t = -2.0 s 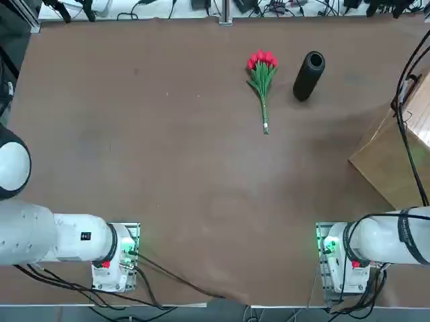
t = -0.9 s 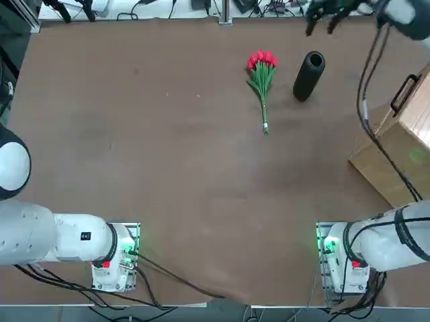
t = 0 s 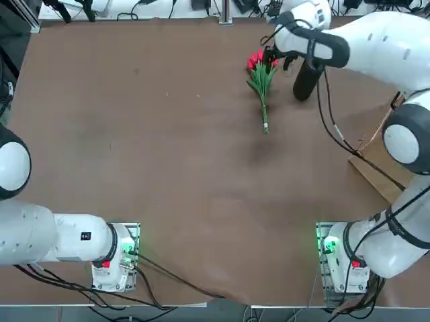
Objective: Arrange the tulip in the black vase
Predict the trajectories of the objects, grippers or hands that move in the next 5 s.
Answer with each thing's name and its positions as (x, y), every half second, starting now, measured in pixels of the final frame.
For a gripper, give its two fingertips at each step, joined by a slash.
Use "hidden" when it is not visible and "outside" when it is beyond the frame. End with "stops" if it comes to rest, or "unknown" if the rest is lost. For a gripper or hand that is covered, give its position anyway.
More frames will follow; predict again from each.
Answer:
red tulip bouquet: (263, 86) (263, 86) (263, 86) (263, 86) (263, 86) (263, 86) (263, 85) (262, 79) (267, 65) (277, 49) (288, 32)
right gripper: (267, 72)/(285, 70) (263, 82)/(280, 81) (259, 93)/(276, 92) (256, 101)/(273, 101) (257, 104)/(271, 104) (259, 106)/(269, 106) (261, 106)/(267, 106) (260, 101)/(266, 101) (264, 87)/(270, 87) (273, 71)/(279, 72) (283, 55)/(289, 56)

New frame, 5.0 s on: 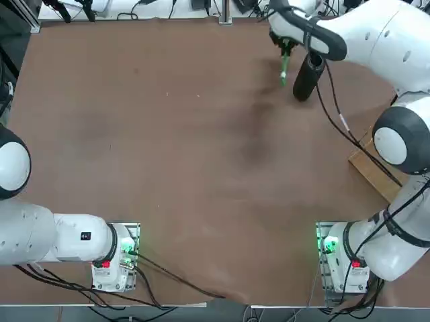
red tulip bouquet: (288, 32) (308, 17) (321, 12) (330, 8) (335, 6) (339, 4) (339, 4) (337, 8) (336, 12) (334, 15) (331, 22)
right gripper: (283, 55)/(289, 56) (301, 40)/(307, 41) (314, 33)/(319, 35) (321, 28)/(327, 30) (327, 24)/(331, 27) (331, 21)/(334, 26) (332, 21)/(335, 26) (333, 24)/(335, 29) (332, 28)/(333, 33) (331, 32)/(332, 37) (327, 37)/(328, 42)

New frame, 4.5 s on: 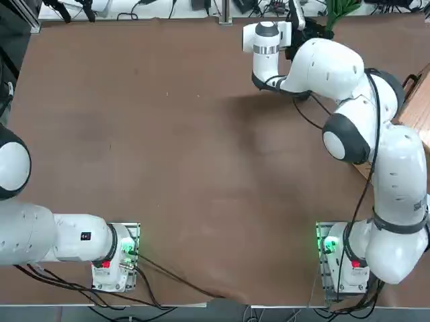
red tulip bouquet: (334, 15) (331, 22) (329, 28) (327, 35) (328, 42) (328, 48) stops
right gripper: (331, 32)/(332, 37) (327, 37)/(328, 42) (323, 42)/(324, 48) (320, 45)/(320, 53) (316, 45)/(317, 57) (313, 44)/(314, 62) (308, 40)/(313, 56) (303, 35)/(312, 50) (304, 22)/(316, 35) outside outside

